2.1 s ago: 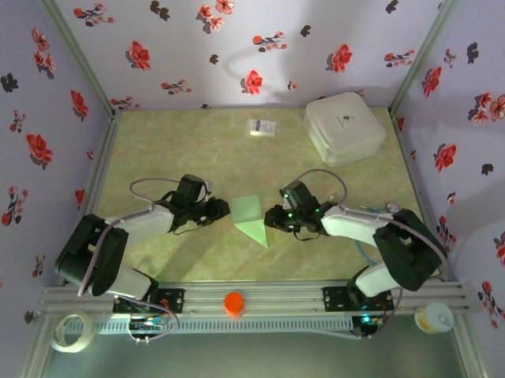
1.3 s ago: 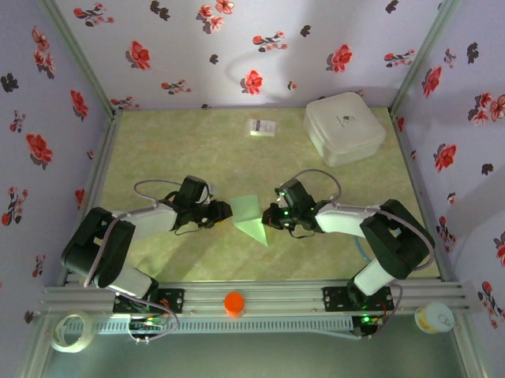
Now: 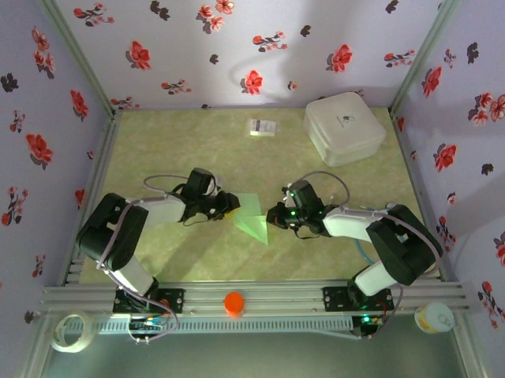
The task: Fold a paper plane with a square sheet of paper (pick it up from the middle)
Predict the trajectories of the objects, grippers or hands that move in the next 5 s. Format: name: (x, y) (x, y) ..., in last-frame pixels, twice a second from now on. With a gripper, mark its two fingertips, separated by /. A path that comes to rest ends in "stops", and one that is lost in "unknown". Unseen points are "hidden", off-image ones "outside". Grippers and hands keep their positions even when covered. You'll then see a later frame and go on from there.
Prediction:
robot's left gripper: (236, 210)/(241, 207) (239, 207)/(241, 206) (243, 208)/(243, 208) (240, 209)/(241, 208) (242, 209)/(245, 206) (243, 208)/(244, 207) (243, 208)/(244, 207) (243, 208)/(244, 207) (244, 207)/(244, 207) (242, 208)/(245, 206) (230, 203)/(237, 196)
robot's right gripper: (267, 218)/(267, 218) (271, 213)/(276, 214) (269, 226)/(276, 224) (261, 235)/(270, 228) (257, 236)/(266, 227) (256, 233)/(264, 225) (257, 229)/(263, 224) (257, 229)/(263, 224) (258, 228)/(263, 224) stops

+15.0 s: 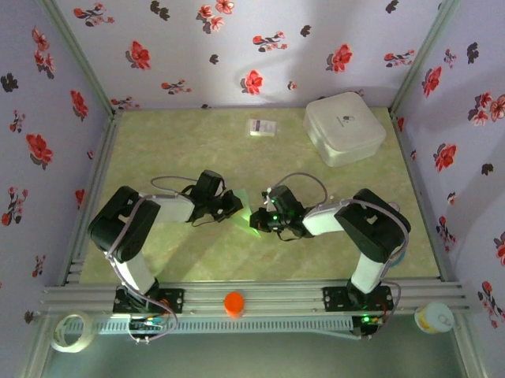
robot's right gripper: (250, 223)/(250, 223) (250, 223)/(250, 223) (249, 223)/(251, 223) (254, 229)/(255, 229) (255, 232)/(256, 232) (256, 235)/(258, 235) stops

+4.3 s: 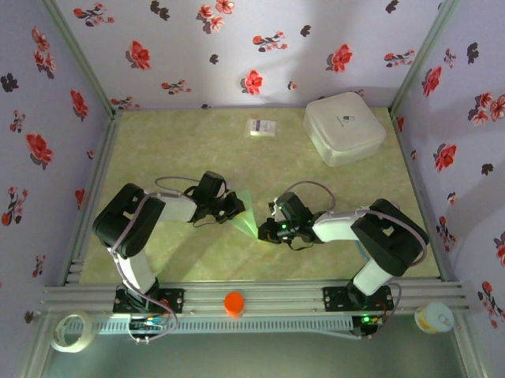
robot's right gripper: (258, 237)/(259, 237) (258, 237)/(259, 237) (258, 237)/(260, 238) (258, 232)/(263, 233) (253, 226)/(258, 227) (256, 228)/(257, 228) (257, 233)/(258, 234) (260, 235)/(264, 235) (245, 217)/(246, 217) (248, 228)/(249, 228) (251, 240)/(252, 240)

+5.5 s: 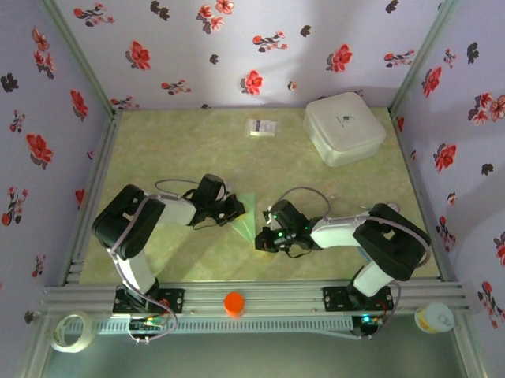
robot's left gripper: (245, 212)/(245, 212) (240, 214)/(241, 214) (239, 215)/(240, 214) (242, 216)/(242, 216) (243, 222)/(243, 222) (236, 215)/(236, 215) (223, 203)/(223, 203) (218, 191)/(218, 191) (230, 203)/(230, 203) (220, 193)/(220, 192) (235, 205)/(235, 205)
robot's right gripper: (255, 247)/(256, 247) (252, 226)/(253, 226) (246, 228)/(247, 228) stops

